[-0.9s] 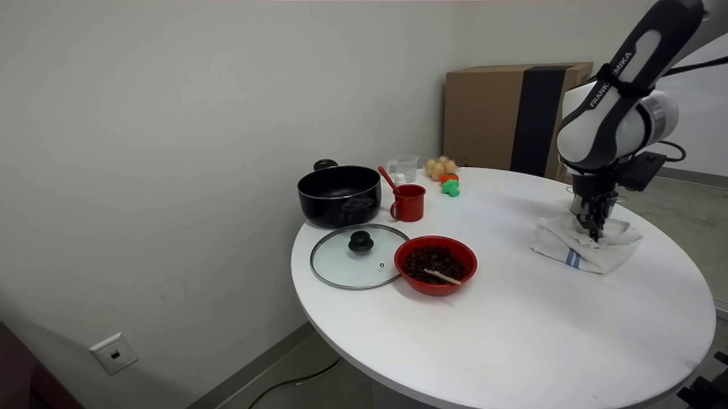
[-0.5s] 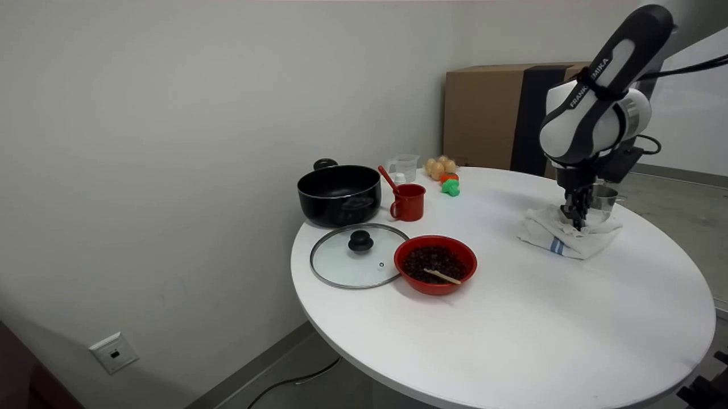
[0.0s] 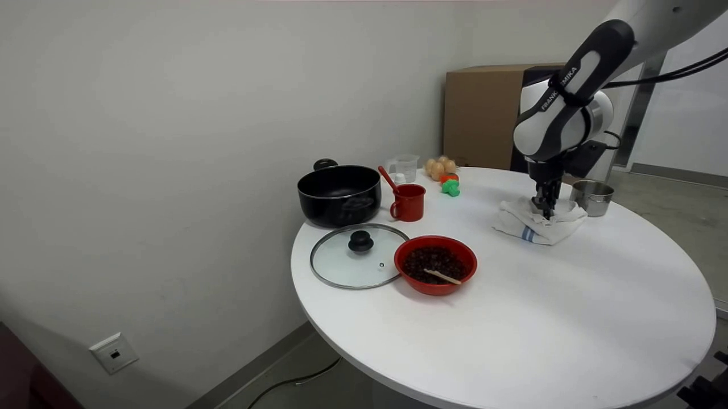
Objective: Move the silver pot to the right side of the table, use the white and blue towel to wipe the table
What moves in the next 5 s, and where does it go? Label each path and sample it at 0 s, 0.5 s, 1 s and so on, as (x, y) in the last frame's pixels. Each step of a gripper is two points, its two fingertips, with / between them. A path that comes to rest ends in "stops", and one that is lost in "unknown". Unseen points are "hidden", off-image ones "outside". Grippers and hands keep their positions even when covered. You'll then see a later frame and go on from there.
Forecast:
white towel with blue stripes: (539, 222) (507, 218) (478, 220) (472, 222) (471, 233) (473, 246) (492, 258) (519, 272) (556, 276) (597, 277) (630, 272)
gripper: (552, 218)/(550, 220) (519, 213)/(518, 215) (487, 216)/(486, 219) (482, 218)/(481, 220) (478, 225)/(477, 228) (482, 240)/(482, 243) (498, 248)/(498, 251) (526, 268)/(526, 271) (548, 281)/(549, 285) (614, 263)/(613, 266) (645, 257)/(644, 264)

